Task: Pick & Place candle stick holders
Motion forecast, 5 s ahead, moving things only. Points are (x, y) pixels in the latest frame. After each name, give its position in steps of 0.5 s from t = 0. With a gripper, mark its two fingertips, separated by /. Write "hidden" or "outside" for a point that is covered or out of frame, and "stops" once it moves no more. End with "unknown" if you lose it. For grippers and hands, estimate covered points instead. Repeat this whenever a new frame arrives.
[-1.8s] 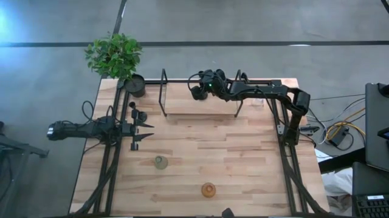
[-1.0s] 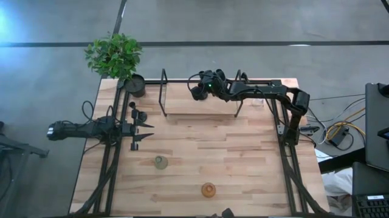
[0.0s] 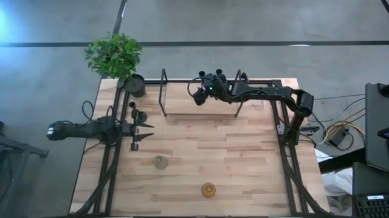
robot's left gripper: (155, 128)/(155, 134) (155, 128)/(155, 134) (155, 128)/(155, 134) (155, 128)/(155, 134) (155, 128)/(155, 134) (155, 128)/(155, 134) (155, 128)/(155, 134) (155, 128)/(155, 134) (155, 128)/(155, 134) (147, 119)/(146, 125) (132, 106)/(135, 112)
robot's right gripper: (198, 88)/(204, 84) (217, 102)/(222, 97) (236, 117)/(238, 114) (237, 136)/(237, 136) (241, 136)/(241, 136) (246, 135)/(246, 135) stops

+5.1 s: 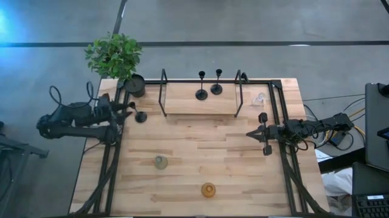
robot's left gripper: (133, 106)/(136, 112) (136, 112)/(142, 120) (129, 112)/(137, 118) (133, 113)/(142, 118) (133, 115)/(143, 118) (133, 113)/(141, 115) (138, 113)/(138, 113) (137, 113)/(138, 114) (138, 115)/(143, 116) (140, 113)/(147, 116) (135, 109)/(143, 112)

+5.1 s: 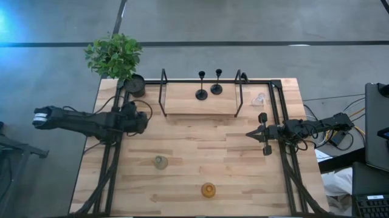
short black candlestick holder: (138, 113) (138, 113) (138, 113) (138, 112) (141, 110) (145, 106) (188, 101) (196, 100) (191, 94) (187, 91) (186, 92)
robot's left gripper: (135, 109)/(142, 112) (135, 106)/(143, 108) (139, 107)/(140, 108) (141, 107)/(141, 107) (142, 104)/(143, 105) (147, 97)/(148, 98) (189, 94)/(190, 94) (195, 89)/(195, 89) (191, 84)/(192, 85) (184, 84)/(185, 84) (184, 87)/(184, 87)

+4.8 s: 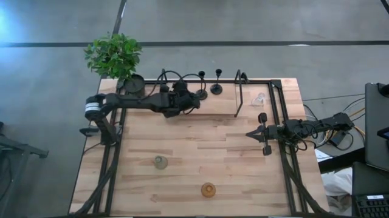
short black candlestick holder: (185, 91) (186, 92) (190, 88) (188, 87) (185, 85) stops
robot's left gripper: (183, 86)/(184, 86) (184, 85)/(185, 85) (189, 82)/(190, 83) (185, 78)/(185, 79) (185, 79)/(186, 80) (184, 77)/(184, 77) (184, 75)/(184, 75) (188, 76)/(188, 77) stops

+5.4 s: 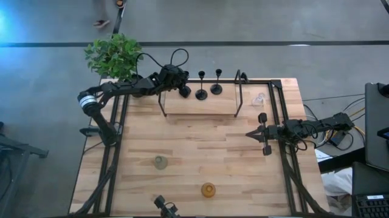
robot's left gripper: (187, 79)/(187, 79) (188, 79)/(189, 79) (188, 80)/(189, 82) (186, 80)/(189, 84) (185, 81)/(189, 85) (183, 82)/(187, 86) stops

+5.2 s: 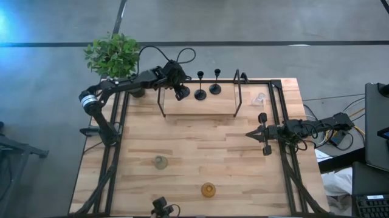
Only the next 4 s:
robot's left gripper: (182, 80)/(184, 85) (179, 82)/(181, 87) (179, 79)/(181, 84) (177, 80)/(179, 86) (175, 78)/(177, 84) (174, 75)/(176, 81) (169, 74)/(172, 80) (169, 78)/(173, 84) (170, 86)/(174, 92)

